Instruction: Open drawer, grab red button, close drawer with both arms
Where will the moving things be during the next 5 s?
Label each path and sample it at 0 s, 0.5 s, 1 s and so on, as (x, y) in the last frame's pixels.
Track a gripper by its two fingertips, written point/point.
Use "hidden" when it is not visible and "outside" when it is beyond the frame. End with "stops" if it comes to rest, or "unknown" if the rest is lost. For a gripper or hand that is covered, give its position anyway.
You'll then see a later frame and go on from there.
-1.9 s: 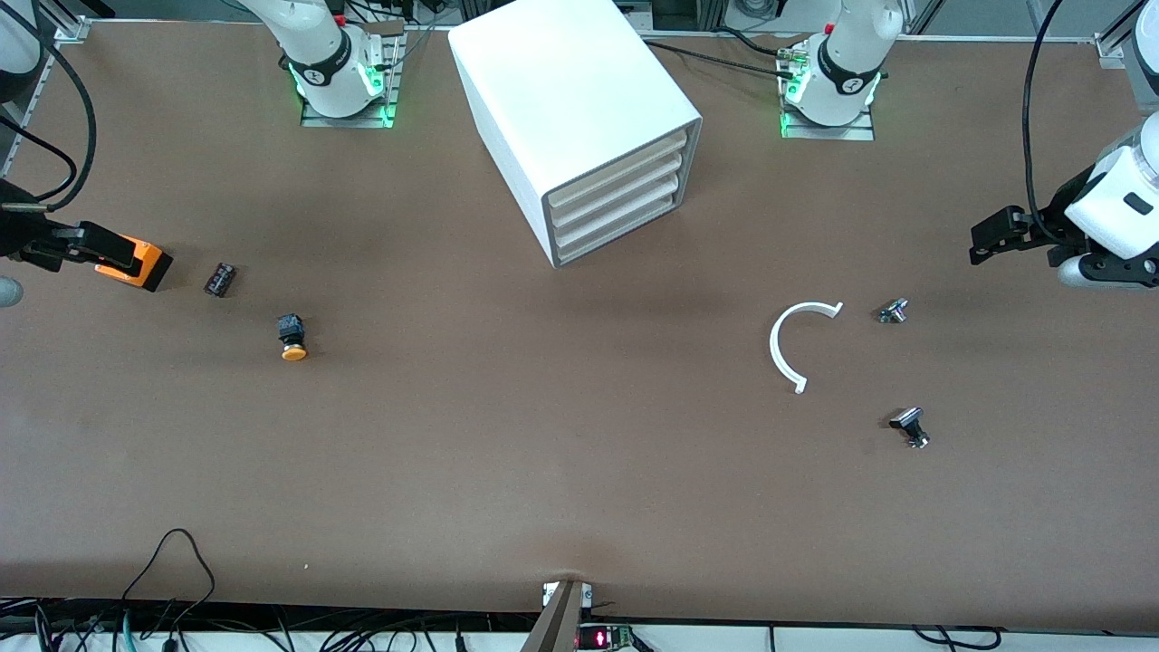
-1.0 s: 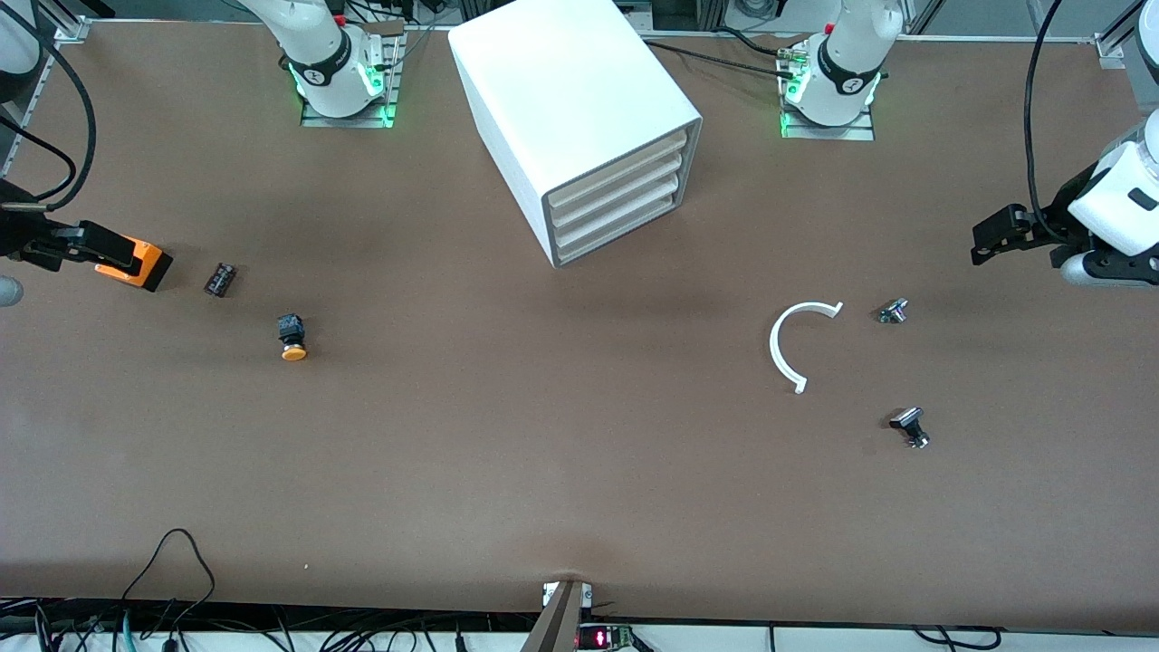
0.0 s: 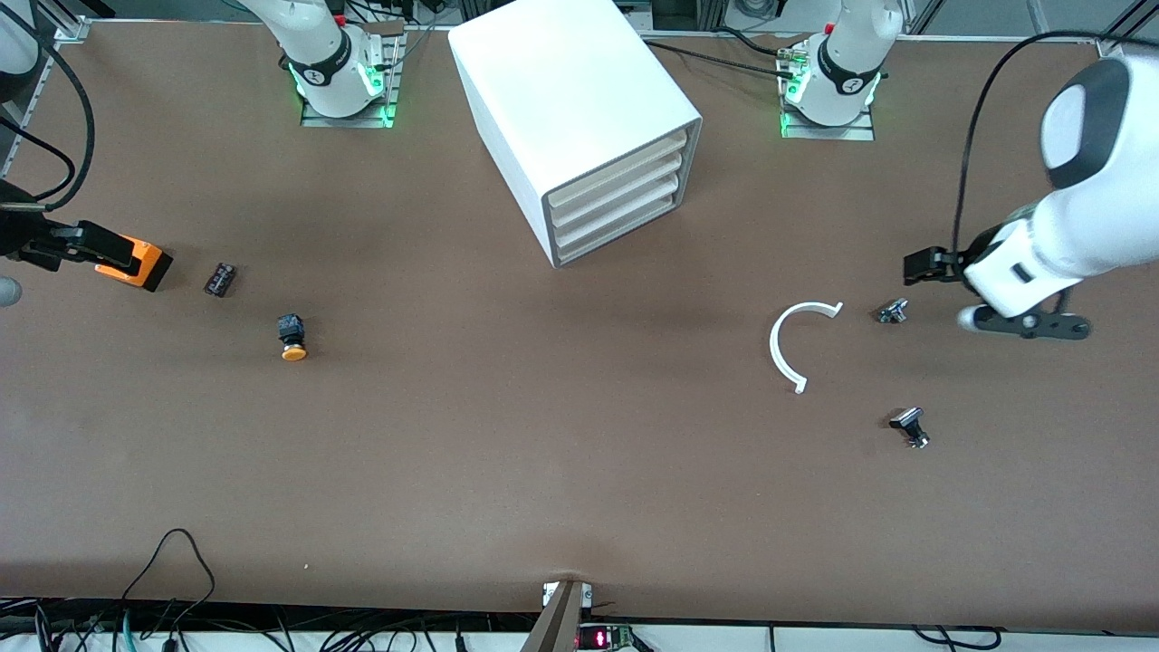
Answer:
white drawer: (590, 138) (590, 138) (590, 138) (590, 138) (590, 138) (590, 138) (599, 152) (618, 186) (638, 220) (645, 232) (645, 232)
robot's left gripper: (905, 278)/(968, 285) (797, 266)/(844, 273) (715, 228)/(745, 240) (665, 191)/(688, 208) (642, 170)/(661, 189) (628, 164)/(639, 176) (637, 177)/(641, 182) (687, 251)/(691, 255) (697, 277)/(712, 288) (739, 305)/(768, 330) (834, 309)/(880, 347)
robot's right gripper: (61, 264)/(134, 269) (61, 264)/(134, 269) (61, 264)/(134, 269) (66, 267)/(138, 272) (78, 279)/(150, 283) (91, 297)/(161, 300) (103, 299)/(174, 301) (104, 299)/(174, 301) (180, 293)/(250, 282) (277, 302)/(344, 276) (381, 288)/(436, 246)

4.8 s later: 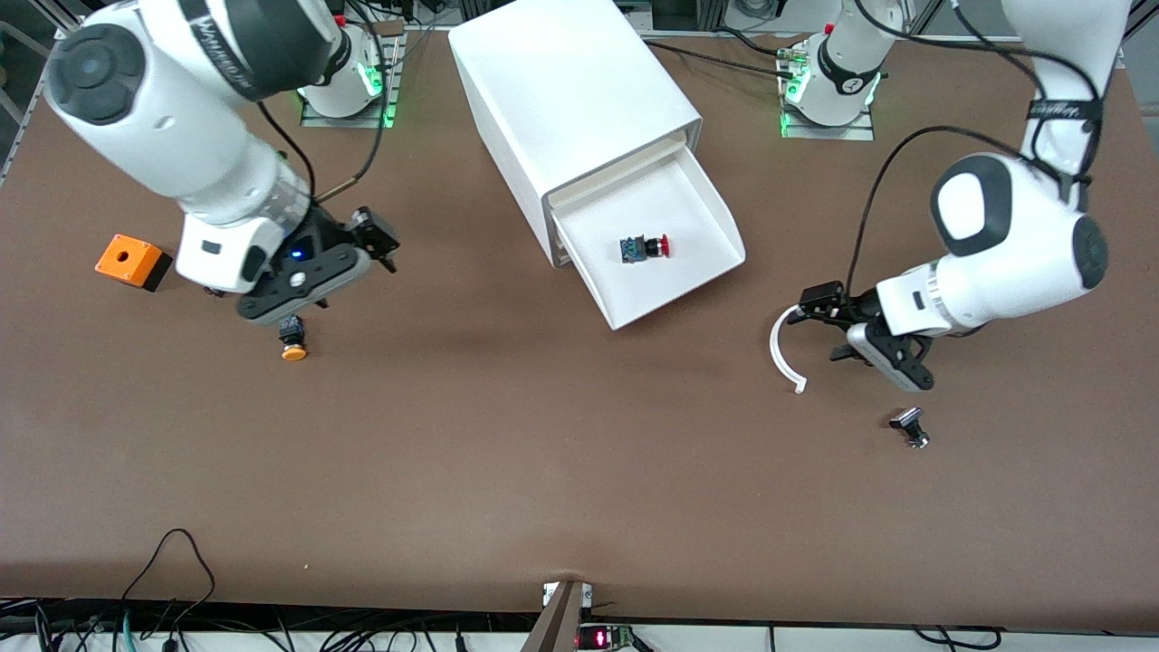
red push button: (645, 248) (645, 248) (645, 248) (645, 248) (645, 248) (645, 248) (645, 248) (645, 248) (646, 252) (648, 260) (621, 255)
robot's left gripper: (791, 321)/(831, 355) (909, 273)/(965, 312) (995, 223)/(1068, 251) (1001, 222)/(1076, 243) (992, 210)/(1069, 221) (993, 216)/(1069, 227) stops
robot's right gripper: (326, 301)/(389, 269) (433, 269)/(480, 222) (513, 266)/(531, 209) (582, 289)/(583, 235) (607, 279)/(601, 228) (629, 274)/(619, 227) (630, 274)/(625, 228) (630, 277)/(629, 232) (634, 275)/(635, 246) (633, 278)/(634, 258) (619, 264)/(621, 243)

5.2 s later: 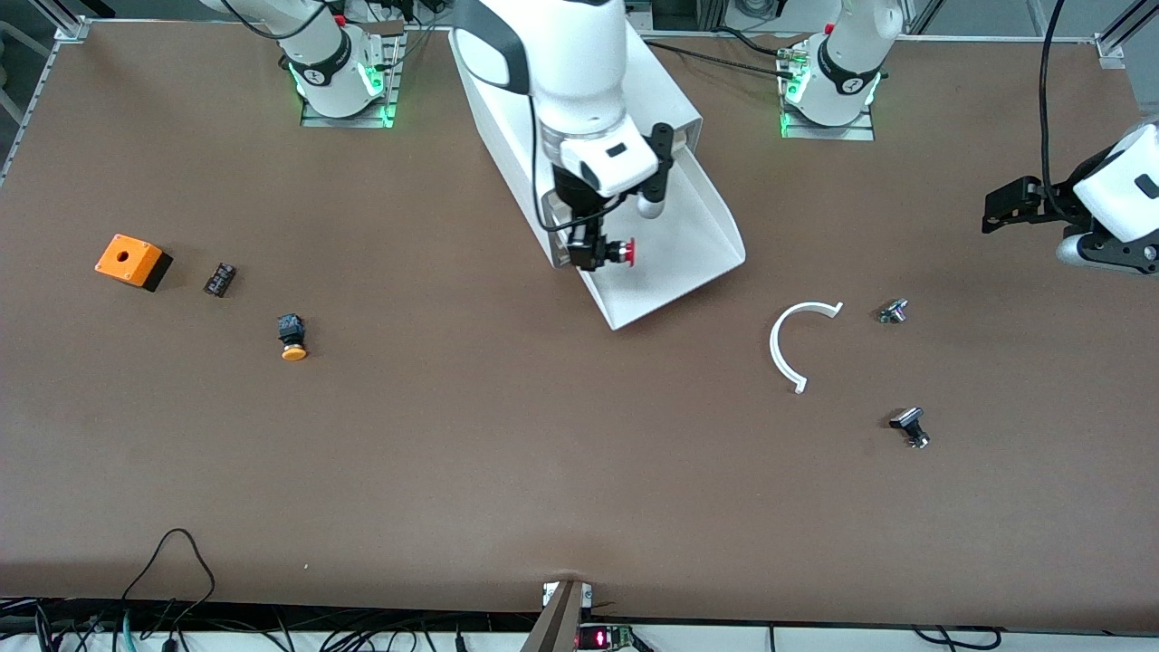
white drawer: (645, 232) (645, 232) (645, 232) (645, 232) (643, 230) (640, 225) (636, 220) (631, 210) (612, 176) (595, 146) (590, 138)
red push button: (608, 252) (511, 312) (463, 342) (415, 372) (384, 383) (386, 359) (388, 335) (389, 321) stops
robot's left gripper: (987, 226)/(1061, 237) (958, 250)/(1025, 261) (935, 260)/(998, 271) (850, 301)/(902, 300) (754, 330)/(800, 321) (714, 321)/(733, 317) (697, 296)/(697, 296) (680, 275)/(680, 275) (649, 242)/(672, 239) (626, 213)/(669, 211) (620, 202)/(666, 200)
robot's right gripper: (587, 271)/(592, 249) (483, 322)/(497, 300) (381, 371)/(402, 352) (343, 397)/(365, 384) (369, 373)/(391, 367) (374, 335)/(395, 330) (375, 319)/(397, 314) (361, 323)/(404, 313) (343, 318)/(394, 309) (303, 306)/(363, 298) (275, 298)/(341, 292)

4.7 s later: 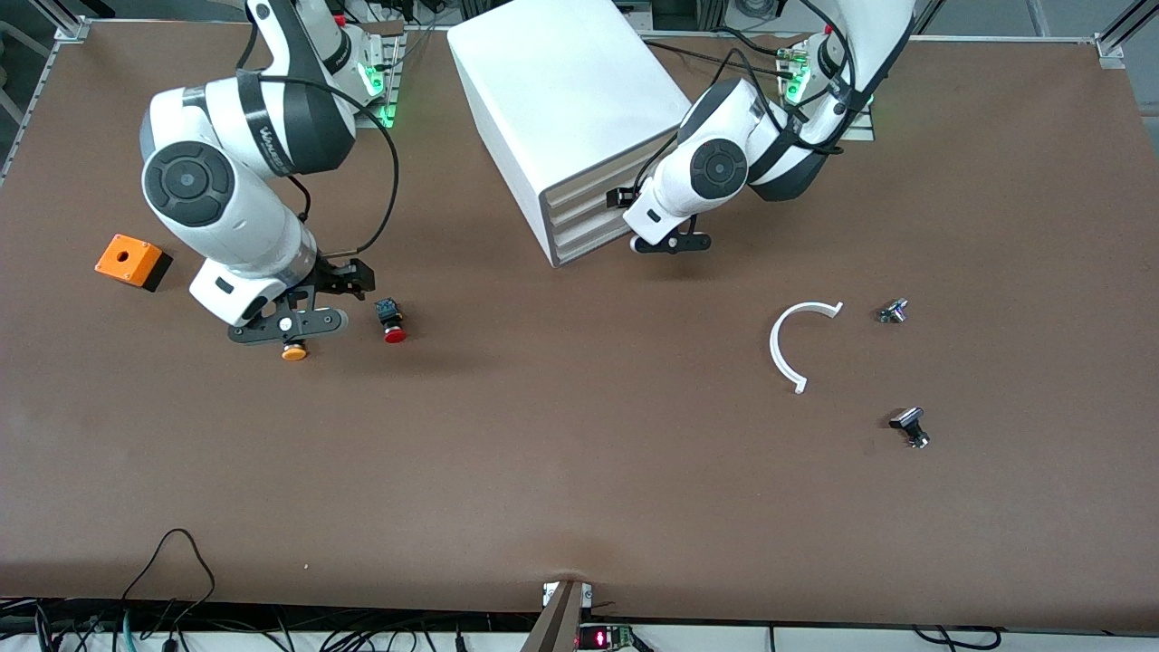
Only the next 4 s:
robot's left gripper: (618, 202)/(664, 200) (623, 206)/(670, 203) (699, 286)/(745, 278) (793, 320)/(839, 311) (937, 253)/(997, 247) (979, 245)/(1054, 244) (978, 254)/(1052, 253) (982, 262)/(1057, 261) (981, 264)/(1056, 263)
robot's right gripper: (294, 302)/(357, 295) (250, 292)/(317, 288) (163, 278)/(234, 282) (129, 285)/(196, 286) (120, 286)/(187, 285) (119, 287)/(186, 287) (121, 291)/(188, 290) (94, 288)/(162, 291) (87, 286)/(156, 289)

